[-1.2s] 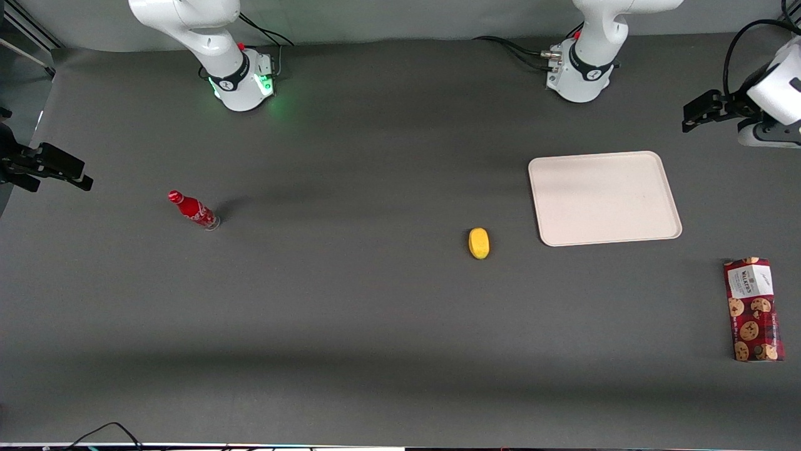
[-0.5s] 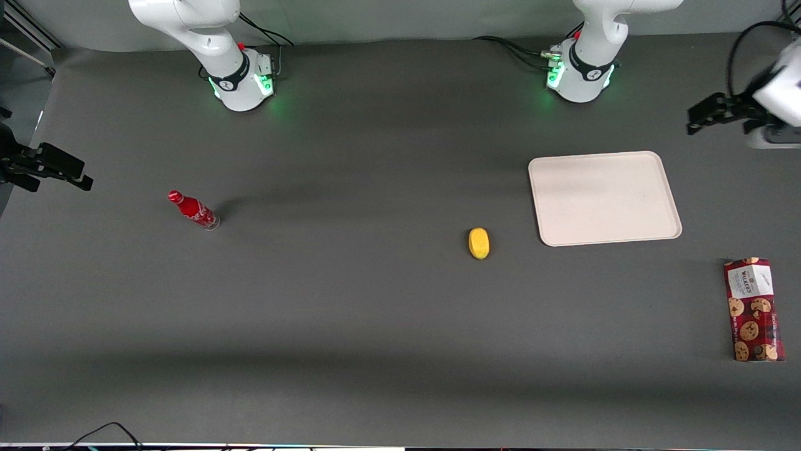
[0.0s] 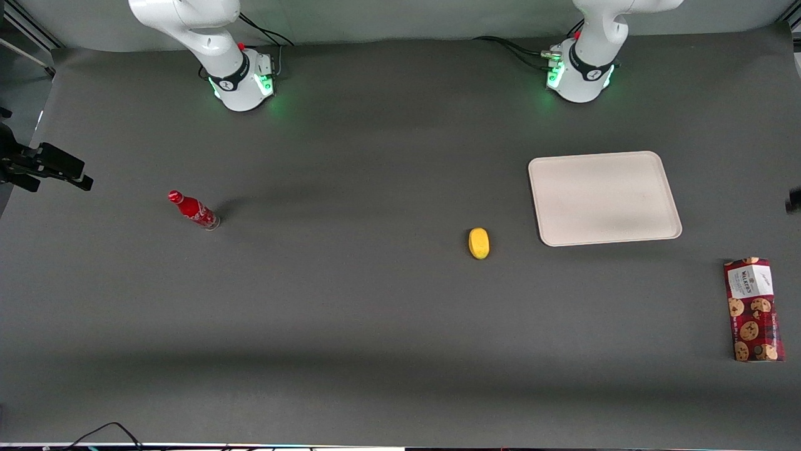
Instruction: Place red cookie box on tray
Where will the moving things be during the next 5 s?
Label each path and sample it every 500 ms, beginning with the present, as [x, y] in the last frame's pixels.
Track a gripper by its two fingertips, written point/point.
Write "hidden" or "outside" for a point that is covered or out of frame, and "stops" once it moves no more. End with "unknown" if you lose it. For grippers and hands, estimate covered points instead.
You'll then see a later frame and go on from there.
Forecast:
red cookie box: [753, 309] [753, 309] [754, 308] [757, 302] [766, 293] [800, 273] hidden [785, 159] [702, 185] [682, 187] [675, 190]
gripper: [790, 208]/outside [773, 282]/outside [740, 295]/[783, 309] [738, 300]/[755, 306] [763, 288]/[770, 290] outside outside [777, 153]/[786, 153] [689, 181]/[695, 181] [673, 183]/[679, 183] [663, 187]/[682, 185]

